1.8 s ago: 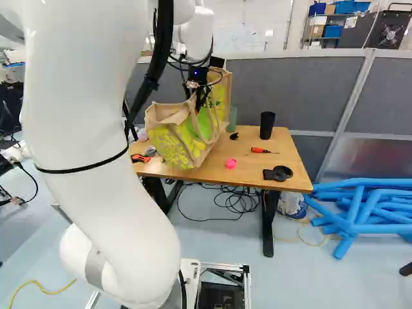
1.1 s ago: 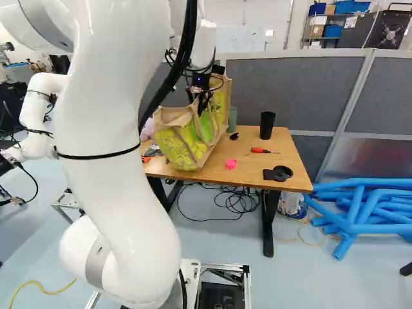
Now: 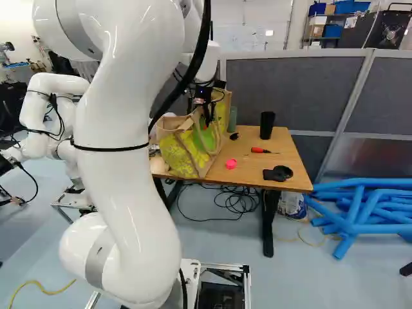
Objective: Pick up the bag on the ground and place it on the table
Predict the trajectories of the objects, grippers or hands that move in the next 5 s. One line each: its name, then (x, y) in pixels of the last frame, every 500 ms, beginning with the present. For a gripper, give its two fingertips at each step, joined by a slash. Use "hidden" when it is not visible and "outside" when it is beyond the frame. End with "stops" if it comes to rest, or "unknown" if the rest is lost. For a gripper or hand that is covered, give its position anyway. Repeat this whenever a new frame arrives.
yellow-green jute tote bag: (194, 138) (194, 138) (194, 138) (194, 138) (194, 138) (194, 138) (194, 138) (195, 136) (198, 132) (201, 128) (204, 123)
black gripper with orange fingertips: (194, 124)/(206, 128) (184, 117)/(213, 124) (183, 111)/(212, 118) (182, 106)/(212, 111) (181, 98)/(211, 102) (179, 90)/(210, 94) stops

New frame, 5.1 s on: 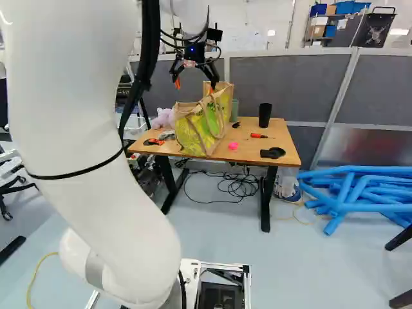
yellow-green jute tote bag: (205, 122) (207, 118) (209, 114) (211, 111) (212, 108) stops
black gripper with orange fingertips: (179, 89)/(210, 93) (179, 89)/(210, 93) (179, 89)/(210, 93) (179, 89)/(210, 93) (179, 90)/(211, 93) (180, 91)/(211, 95) (181, 95)/(213, 98) (183, 101)/(215, 104) (186, 109)/(218, 112) (188, 117)/(220, 121) (189, 125)/(220, 128)

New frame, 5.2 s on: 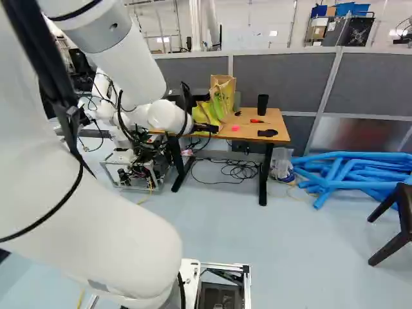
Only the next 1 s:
black gripper with orange fingertips: (189, 127)/(220, 131) (185, 134)/(217, 137) (181, 140)/(213, 143)

